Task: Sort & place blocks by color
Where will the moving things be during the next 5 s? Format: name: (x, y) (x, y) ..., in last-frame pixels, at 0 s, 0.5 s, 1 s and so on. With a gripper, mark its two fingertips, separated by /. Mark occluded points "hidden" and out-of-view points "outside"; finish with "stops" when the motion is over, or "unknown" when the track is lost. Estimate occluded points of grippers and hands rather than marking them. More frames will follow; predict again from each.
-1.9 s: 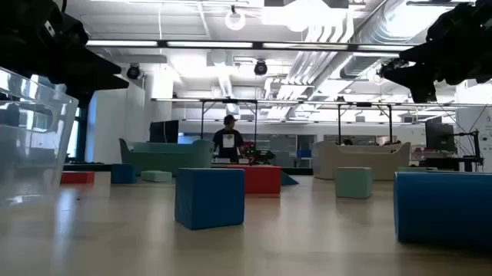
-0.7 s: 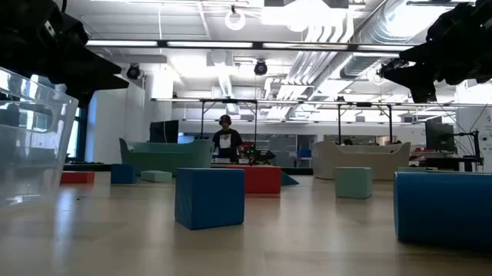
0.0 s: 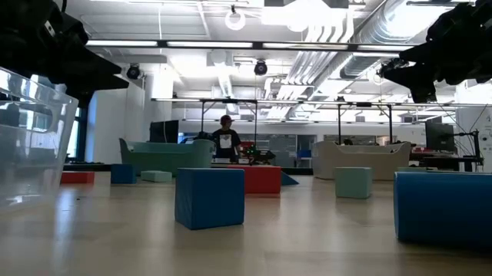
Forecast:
robot's right gripper: (397, 58)/(383, 76) (397, 58)/(383, 76) (397, 59)/(383, 76) (397, 58)/(383, 76) (396, 59)/(382, 76) (393, 61)/(381, 78) (393, 61)/(381, 78) (397, 33)/(382, 56) (394, 29)/(391, 53) (386, 53)/(399, 77) (383, 92)/(407, 109)

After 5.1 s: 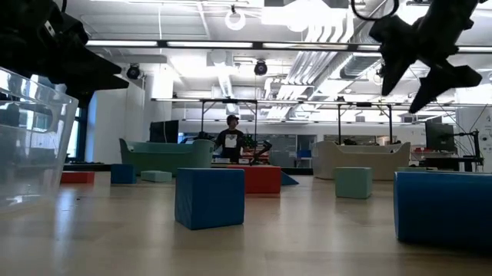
mint green block: (412, 176) (412, 176) (412, 176) (412, 176) (411, 173) (394, 156) (342, 120) (345, 125) (348, 130) (356, 144) (359, 148)
robot's right gripper: (383, 100)/(410, 115) (394, 137)/(426, 142) (396, 159)/(429, 160) (397, 180)/(429, 178) (403, 184)/(420, 182) (378, 164)/(390, 164) (320, 112)/(329, 114) (317, 99)/(325, 99) (340, 128)/(348, 128) (348, 158)/(357, 160) (349, 163)/(358, 165)

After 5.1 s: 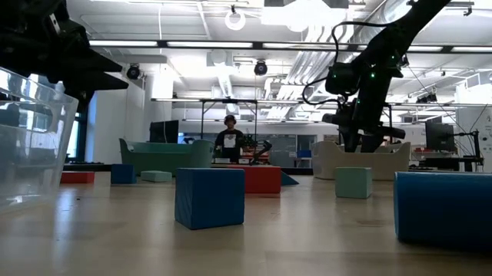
robot's left gripper: (127, 80)/(126, 73) (129, 75)/(128, 69) (130, 81)/(131, 70) (132, 56)/(130, 40) (134, 25)/(132, 9) (148, 60)/(149, 49) (151, 107)/(152, 101) (139, 138)/(137, 136) (132, 163)/(129, 164) (135, 175)/(132, 179) (136, 182)/(134, 186)
robot's right gripper: (348, 163)/(358, 165) (345, 162)/(360, 165) (335, 151)/(350, 155) (329, 122)/(343, 125) (308, 86)/(321, 92) (299, 63)/(311, 70) stops

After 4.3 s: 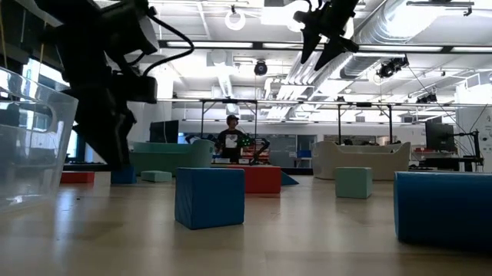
small blue block: (123, 174) (124, 174) (125, 174) (126, 174) (144, 165) (179, 140) (181, 133) (177, 136) (171, 148) (169, 150) hidden
robot's left gripper: (133, 171)/(130, 174) (135, 182)/(132, 186) (137, 183)/(136, 184) (138, 183)/(138, 183) (156, 170)/(156, 170) (198, 134)/(198, 134) (198, 124)/(198, 124) (179, 135)/(179, 135) (174, 154)/(174, 154) (173, 156)/(175, 156) (173, 156)/(179, 155)

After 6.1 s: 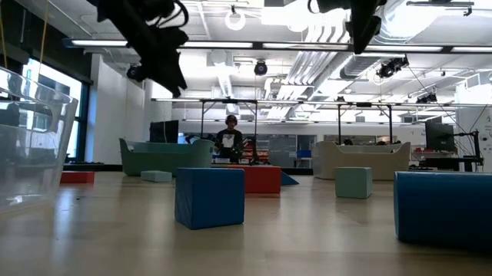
flat red block: hidden hidden hidden hidden hidden hidden hidden hidden (440, 158) (363, 106) (286, 55)
robot's left gripper: (180, 89)/(184, 87) (174, 88)/(177, 87) (173, 89)/(177, 87) (174, 88)/(177, 86) (174, 88)/(177, 86) (174, 88)/(177, 86) (174, 88)/(177, 86) (174, 88)/(177, 86) (174, 88)/(177, 86) (178, 86)/(181, 83) (187, 73)/(187, 68)
robot's right gripper: (357, 40)/(358, 54) (399, 50)/(384, 62) (467, 99)/(433, 108) outside/(455, 146) outside/(477, 167) outside/(489, 188) outside outside (466, 175)/(456, 173) (354, 114)/(351, 114) (275, 60)/(277, 65)

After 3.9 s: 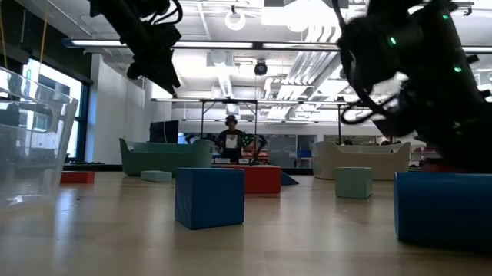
flat red block: (455, 168) (378, 117) (301, 65) (247, 21) (245, 9) (244, 1) hidden hidden hidden hidden hidden
robot's left gripper: (174, 88)/(177, 86) (176, 88)/(179, 85) (184, 78)/(186, 73) (198, 47)/(194, 41) (205, 1)/outside outside outside outside outside outside outside
robot's right gripper: (485, 183)/(472, 181) (374, 126)/(370, 125) (288, 73)/(289, 76) (250, 30)/(252, 39) (238, 4)/(238, 16) outside outside outside outside outside outside

